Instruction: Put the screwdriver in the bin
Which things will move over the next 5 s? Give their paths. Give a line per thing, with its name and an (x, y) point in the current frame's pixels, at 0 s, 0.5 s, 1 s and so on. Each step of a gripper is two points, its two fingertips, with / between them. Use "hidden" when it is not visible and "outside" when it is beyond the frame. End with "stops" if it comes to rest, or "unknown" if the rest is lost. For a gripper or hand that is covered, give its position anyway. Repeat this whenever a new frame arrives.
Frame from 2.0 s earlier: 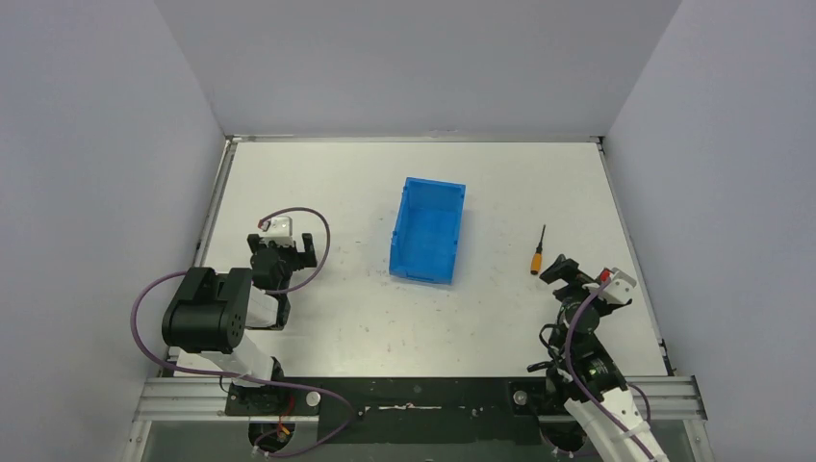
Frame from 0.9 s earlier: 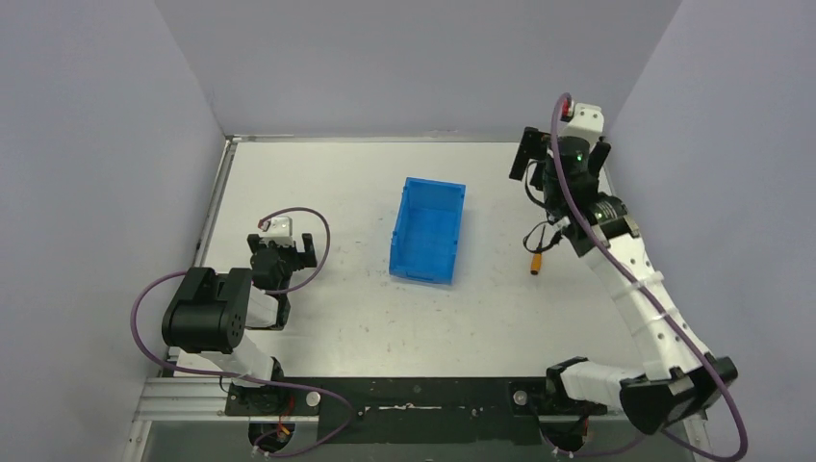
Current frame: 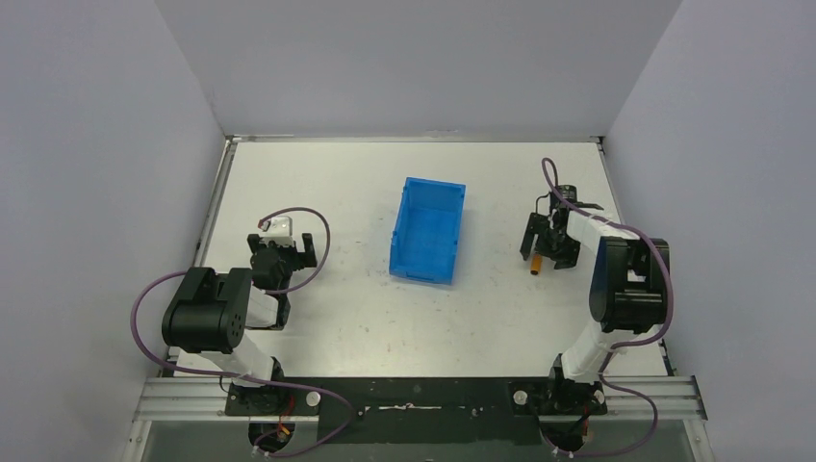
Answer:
orange-handled screwdriver: (538, 250) (541, 253) (553, 230) (568, 200) (542, 198) (481, 185) (450, 197) (428, 217) (425, 233) stops
right gripper: (524, 257)/(560, 267) (534, 259)/(549, 262) (546, 236)/(559, 238) (559, 207)/(573, 209) (533, 204)/(547, 207) (473, 193)/(487, 193) (444, 205)/(457, 205) (422, 224)/(436, 223) (415, 237)/(436, 235) (430, 226)/(462, 226) (454, 206)/(498, 210)

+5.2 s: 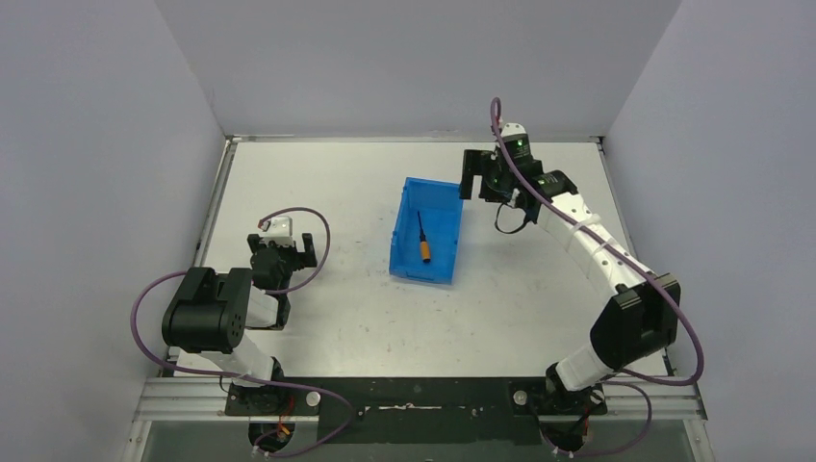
right gripper: (464, 198)/(513, 203) (509, 235)/(561, 243) (523, 255)/(582, 261) (530, 266)/(595, 269) stops

